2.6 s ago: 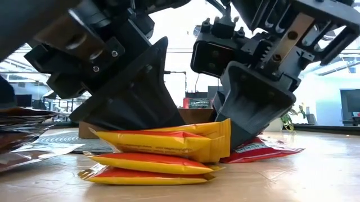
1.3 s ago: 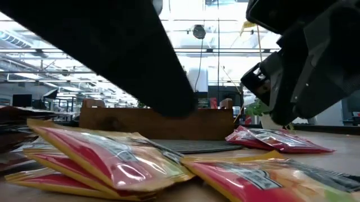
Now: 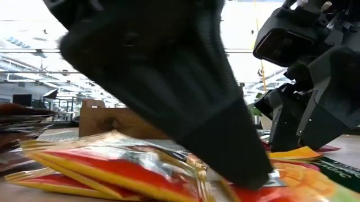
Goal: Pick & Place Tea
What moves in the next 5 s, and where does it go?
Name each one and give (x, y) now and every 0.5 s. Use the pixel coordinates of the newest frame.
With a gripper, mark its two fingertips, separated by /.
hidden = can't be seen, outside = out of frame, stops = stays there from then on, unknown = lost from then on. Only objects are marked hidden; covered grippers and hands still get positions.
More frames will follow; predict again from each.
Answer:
yellow Mango Magic tea packet: (298, 179) (305, 178) (312, 177) (317, 171) (319, 168) (305, 136) (259, 71) (233, 52) (227, 65) (218, 64) (215, 60)
yellow and red tea packet: (121, 169) (125, 169) (128, 169) stops
red strawberry tea packet: (292, 142) (297, 143) (301, 145) (301, 145) (299, 144) (296, 144) stops
left gripper: (259, 184)/(252, 181) (272, 182)/(265, 179) (286, 180)/(278, 177) (290, 173)/(283, 171) (280, 170)/(274, 168) (249, 71)/(191, 78) (207, 10)/(174, 9) (209, 16)/(200, 20) (229, 27)/(208, 42) (221, 46)/(216, 46) (215, 50)/(212, 48)
right gripper: (308, 148)/(278, 151) (334, 151)/(302, 153) (359, 154)/(326, 154) (359, 153)/(326, 151) (348, 156)/(327, 152) (324, 121)/(316, 116) (279, 53)/(274, 50) (252, 34)/(249, 31) (244, 47)/(241, 44) (237, 46)/(234, 42) (237, 41)/(234, 36)

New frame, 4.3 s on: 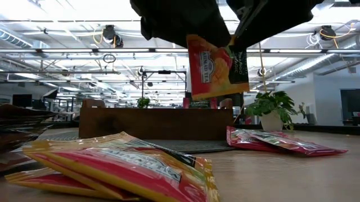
yellow Mango Magic tea packet: (218, 66) (217, 61) (213, 59) (213, 49) (231, 41) (232, 40) (231, 44) (234, 56) (228, 63) (194, 43) (179, 58)
left gripper: (224, 44)/(218, 45) (217, 49)/(214, 48) (211, 50)/(209, 48) (213, 40)/(209, 39) (230, 34)/(227, 32) (231, 33)/(228, 32) (231, 35)/(227, 34) (216, 37)/(216, 42) (148, 59)/(144, 58) outside outside
right gripper: (237, 49)/(234, 45) (237, 41)/(234, 36) outside (262, 17)/(268, 14) (262, 39)/(270, 26) (254, 44)/(260, 39) (251, 50)/(254, 47) (251, 66)/(253, 62) (247, 66)/(248, 61) (211, 43)/(210, 39) (194, 56)/(194, 52)

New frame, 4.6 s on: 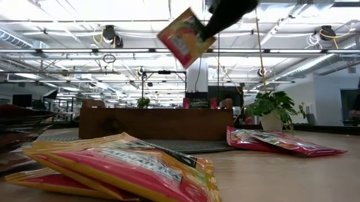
yellow Mango Magic tea packet: (186, 38) (178, 63) (169, 88) (164, 102) (164, 102) (162, 102) (164, 96) (159, 100) (159, 110) stops
right gripper: (202, 37)/(201, 34) (193, 60)/(192, 57) (183, 84)/(183, 80) (178, 97)/(178, 94) (179, 97)/(179, 94) (178, 96)/(178, 93) (180, 93)/(179, 91) (173, 91)/(174, 88) (167, 91)/(171, 90) (161, 98)/(165, 97) (160, 101)/(164, 101)

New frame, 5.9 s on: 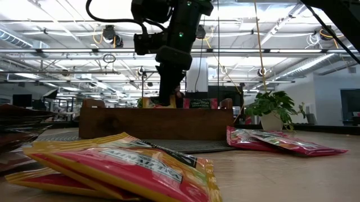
brown tea packet: (12, 111) (12, 111) (12, 111) (12, 111) (12, 111) (12, 111) (12, 111) (12, 111) (24, 116) (41, 125) (38, 126)
yellow and red tea packet: (129, 170) (129, 170) (129, 170) (129, 170) (129, 170) (129, 170) (129, 170) (129, 170) (130, 170) (138, 168) (154, 163)
yellow and red tea packet: (101, 173) (101, 173) (101, 173) (101, 173) (101, 173) (101, 173) (101, 173) (101, 173) (102, 174) (105, 174) (108, 174)
right gripper: (163, 104)/(166, 103) (166, 95)/(168, 94) (182, 60)/(184, 59) (187, 33)/(188, 36) (156, 41)/(154, 56) (125, 49)/(120, 76) (96, 62)/(98, 91) (85, 91)/(92, 117) (67, 87)/(75, 116) (75, 95)/(81, 115) (99, 123)/(98, 119)

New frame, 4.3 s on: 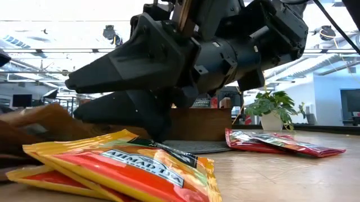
brown tea packet: (42, 125) (39, 126) (37, 127) (38, 127) (34, 132) (22, 136) (32, 118) (56, 59) hidden hidden hidden
yellow and red tea packet: (132, 170) (148, 165) (164, 162) (184, 163) (192, 166) (181, 169) (177, 162) stops
yellow and red tea packet: (104, 175) (107, 174) (110, 173) (116, 172) (111, 172) (86, 175) (86, 172) (92, 171) stops
yellow and red tea packet: (76, 183) (74, 184) (72, 184) (77, 184) (74, 185) (56, 185) (59, 184) (66, 184) stops
right gripper: (66, 84)/(74, 114) (90, 112)/(91, 117) (109, 132)/(104, 118) (104, 131)/(102, 116) (90, 136)/(90, 119) (69, 128)/(69, 117) (81, 110)/(82, 105) (108, 55)/(109, 51) outside outside outside

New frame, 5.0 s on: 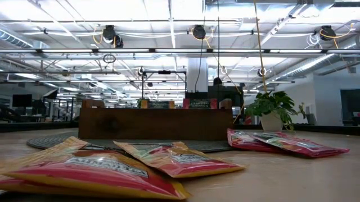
brown tea packet: hidden hidden hidden hidden (150, 0) (132, 39) (115, 85) (119, 100) (119, 105) (119, 111) (119, 114)
left gripper: outside outside outside outside outside (129, 56)/(127, 54) (125, 77)/(123, 75) (125, 95)/(125, 91) (128, 63)/(129, 68) (131, 32)/(134, 45) (132, 13)/(136, 31)
right gripper: outside outside outside outside (251, 35)/(273, 10) (262, 30)/(274, 13) (263, 31)/(270, 18) (254, 51)/(265, 35) stops

